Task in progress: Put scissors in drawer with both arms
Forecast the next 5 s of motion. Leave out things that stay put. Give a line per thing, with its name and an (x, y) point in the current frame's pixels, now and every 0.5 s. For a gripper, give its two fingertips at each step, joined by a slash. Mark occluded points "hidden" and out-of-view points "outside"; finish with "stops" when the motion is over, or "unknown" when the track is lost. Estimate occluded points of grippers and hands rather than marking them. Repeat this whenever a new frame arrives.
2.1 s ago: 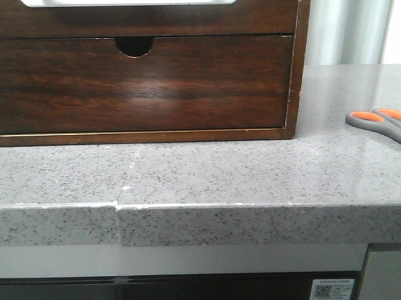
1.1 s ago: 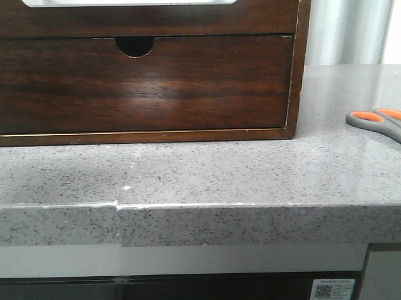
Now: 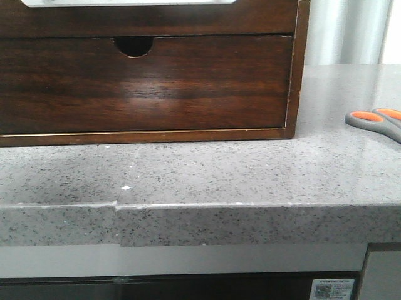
wooden drawer with white handle: (147, 17) (147, 17) (147, 17) (147, 17) (149, 17) (153, 17) (157, 16) (163, 16) (174, 17) (176, 23) (178, 29)
left gripper: outside (74, 14)/(65, 13) (70, 21)/(61, 17) (72, 7)/(64, 5) (71, 6)/(63, 4) outside outside outside outside outside outside

